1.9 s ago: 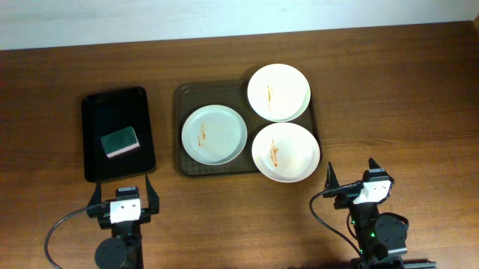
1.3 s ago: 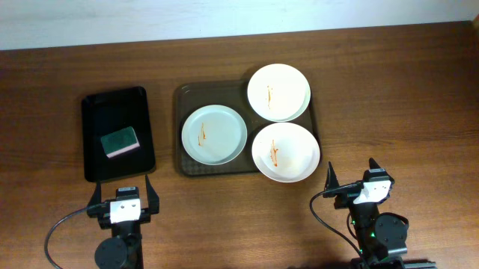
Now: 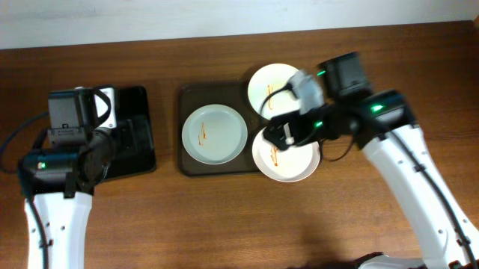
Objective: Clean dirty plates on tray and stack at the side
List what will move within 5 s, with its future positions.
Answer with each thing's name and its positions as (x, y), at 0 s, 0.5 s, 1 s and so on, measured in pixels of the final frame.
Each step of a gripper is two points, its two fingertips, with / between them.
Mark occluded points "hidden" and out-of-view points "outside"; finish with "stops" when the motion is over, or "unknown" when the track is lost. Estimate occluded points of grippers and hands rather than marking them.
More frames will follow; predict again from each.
green and pink sponge: hidden (120, 142) (132, 140) (132, 133) (133, 132) hidden hidden hidden hidden hidden (117, 134)
small black tray: (118, 134) (118, 134) (118, 134) (119, 134) (119, 134) (112, 144) (109, 149) stops
robot's left gripper: (101, 137)/(144, 127) (90, 152)/(111, 142) (109, 150)/(125, 152) (110, 134)/(124, 139) (128, 116)/(141, 131) (111, 136)/(130, 145) (118, 148)/(137, 158) (124, 152)/(126, 153) (108, 149)/(128, 152) (108, 136)/(128, 158) (110, 134)/(123, 154)
robot's right gripper: (262, 138)/(294, 127) (236, 152)/(256, 147) (236, 153)/(256, 148) (236, 152)/(256, 147) (235, 152)/(256, 147) (234, 152)/(256, 146) (234, 152)/(257, 146) (234, 152)/(257, 146) (234, 152)/(257, 146) stops

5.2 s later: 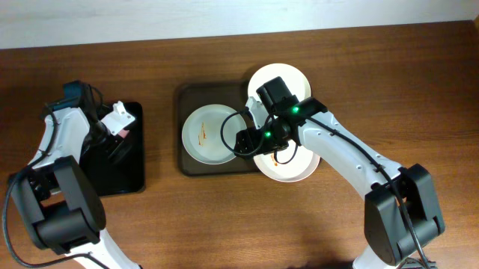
green and pink sponge: (117, 134) (127, 134) (134, 133) (130, 132) (125, 138) (116, 153) (126, 153) (139, 149) (152, 146) stops
small black tray: (109, 149) (109, 149) (109, 149) (109, 149) (109, 149) (109, 149) (113, 149) (118, 149) (124, 149) (130, 148) (130, 148)
robot's left gripper: (105, 142)/(126, 158) (121, 147)/(135, 149) (127, 141)/(135, 142) (118, 122)/(135, 124) (115, 139)/(116, 139) (103, 158)/(109, 158) (111, 152)/(140, 158) (117, 149)/(117, 149) (142, 143)/(147, 142) (139, 140)/(149, 134) (150, 146)/(150, 146)

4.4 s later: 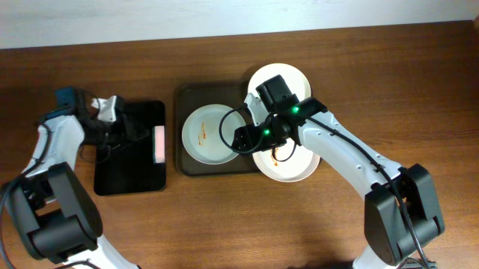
green and pink sponge: (158, 144) (156, 145) (151, 146) (151, 151) (152, 152) (147, 154) (150, 155) (150, 153) (149, 152) (147, 150) (163, 138)
robot's left gripper: (139, 138)/(148, 133) (153, 143)/(153, 143) (144, 136)/(144, 136) (131, 135)/(165, 134) (147, 149)/(161, 149) (144, 150)/(168, 150) (132, 144)/(165, 144) (145, 158)/(156, 157) (140, 157)/(160, 155) (137, 152)/(153, 151) (150, 144)/(150, 144)

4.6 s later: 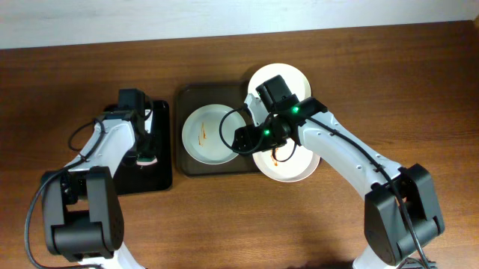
green and pink sponge: (147, 149) (167, 135) (187, 120) (211, 125) (220, 132) (199, 125) (135, 123) (135, 143) stops
pale blue plate: (214, 134) (214, 134) (214, 134) (219, 132) (220, 130) (216, 132) (223, 140) (230, 121) (213, 121) (296, 85) (363, 106)
robot's left gripper: (145, 152)/(149, 152) (151, 134)/(151, 134) (167, 126)/(167, 126) (210, 126)/(210, 126) (219, 134)/(219, 134) (190, 127)/(190, 127) (137, 123)/(137, 123) (126, 143)/(144, 139) (97, 119)/(135, 114) (99, 119)/(137, 114) (100, 119)/(138, 114)
robot's right gripper: (233, 149)/(254, 143) (241, 143)/(261, 140) (238, 136)/(248, 134) (250, 132)/(250, 132) (251, 132)/(251, 132) (247, 135)/(248, 135) (254, 137)/(254, 137) (257, 105)/(257, 105) (230, 102)/(230, 102) (297, 84)/(297, 84) (392, 132)/(400, 140)

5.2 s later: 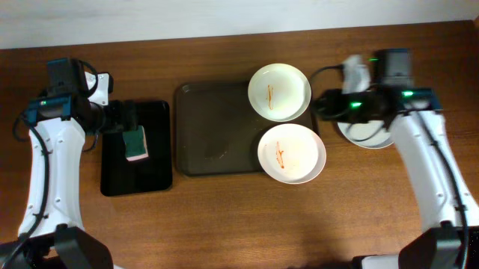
green and pink sponge: (135, 143) (140, 143) (143, 141) (141, 142) (137, 146) (142, 147) (139, 139) (135, 134) (136, 134) (136, 135) (201, 135)
pale pink plate: (292, 154) (292, 154) (292, 154) (292, 154) (292, 154) (292, 154) (292, 154) (270, 153) (251, 148) (244, 142) (245, 138)
robot's left gripper: (98, 123)/(136, 117) (128, 140)/(151, 139) (116, 122)/(127, 122) (131, 142)/(131, 142) (125, 139)/(142, 139) (144, 149)/(144, 149) (136, 129)/(136, 129) (136, 130)/(136, 130) (136, 130)/(136, 130) (136, 130)/(136, 130) (230, 115)/(230, 115)
robot's right gripper: (322, 107)/(335, 110) (255, 144)/(270, 138) (257, 147)/(272, 140) (257, 147)/(272, 141) (257, 147)/(272, 141) (257, 147)/(272, 141) (288, 136)/(303, 134) (315, 157)/(315, 157) (273, 145)/(280, 146) (275, 141)/(275, 141) (276, 139)/(276, 139)

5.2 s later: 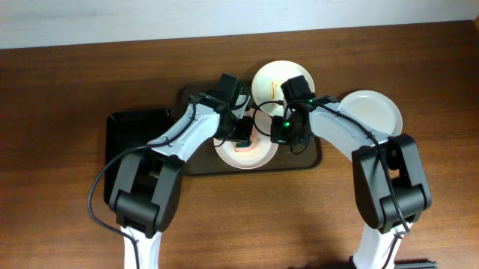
green and pink sponge: (244, 135) (223, 135) (216, 127) (202, 115) (215, 113) (222, 121) (200, 119) (157, 143) (139, 161) stops
pale pink plate: (245, 139) (237, 137) (223, 132) (234, 131) (241, 134) (238, 135) (238, 137) (237, 140) (204, 115) (156, 102) (162, 105)
robot's left gripper: (247, 136)/(247, 136) (215, 133)/(215, 133) (201, 123)/(201, 123) (194, 114)/(194, 114) (220, 105)/(220, 105) (225, 116)/(225, 116) (194, 113)/(194, 113) (130, 143)/(130, 143) (138, 159)/(138, 159) stops
robot's right gripper: (276, 139)/(276, 139) (270, 141)/(270, 141) (236, 129)/(245, 129) (260, 135)/(260, 135) (280, 134)/(283, 134) (270, 139)/(270, 139) (269, 145)/(269, 145) (261, 143)/(273, 144) (233, 101)/(233, 100) (182, 84)/(182, 84) (177, 83)/(177, 83)

